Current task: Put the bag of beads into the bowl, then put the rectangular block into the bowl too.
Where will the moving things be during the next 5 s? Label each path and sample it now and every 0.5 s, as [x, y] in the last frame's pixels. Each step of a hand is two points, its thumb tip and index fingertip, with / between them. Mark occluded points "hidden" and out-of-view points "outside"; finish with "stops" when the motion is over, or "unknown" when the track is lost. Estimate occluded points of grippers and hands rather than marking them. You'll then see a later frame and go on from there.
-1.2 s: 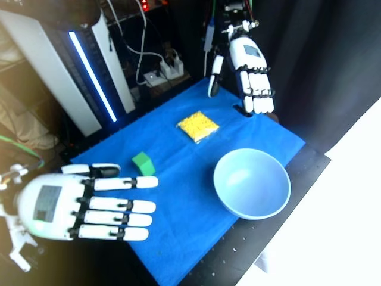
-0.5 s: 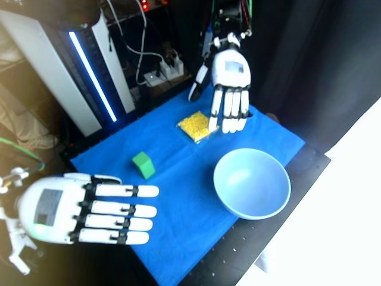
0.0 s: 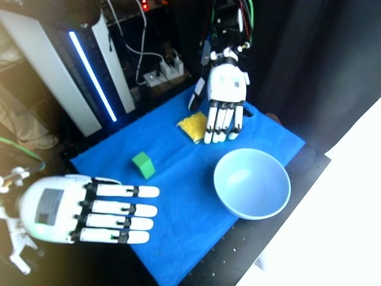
bag of yellow beads: [198, 126] [214, 145] [230, 164] [246, 184] [250, 190] [249, 190] [249, 190] [249, 190] [249, 190] hidden hidden
left robot hand: [121, 186]/[158, 192] [122, 188]/[158, 194] [122, 189]/[159, 195] [123, 191]/[159, 197] [125, 169]/[163, 169] [129, 154]/[168, 153] [133, 155]/[166, 155] [135, 159]/[163, 161] [156, 163]/[179, 166] [204, 166]/[228, 169] [251, 170]/[276, 172]
right robot hand: [192, 108]/[207, 142] [208, 126]/[231, 162] [223, 144]/[254, 182] [239, 162]/[278, 202] [224, 123]/[272, 145] [208, 99]/[239, 109] [205, 95]/[233, 104] [206, 96]/[235, 105] [206, 97]/[236, 107] [204, 98]/[237, 108] [203, 98]/[238, 109]

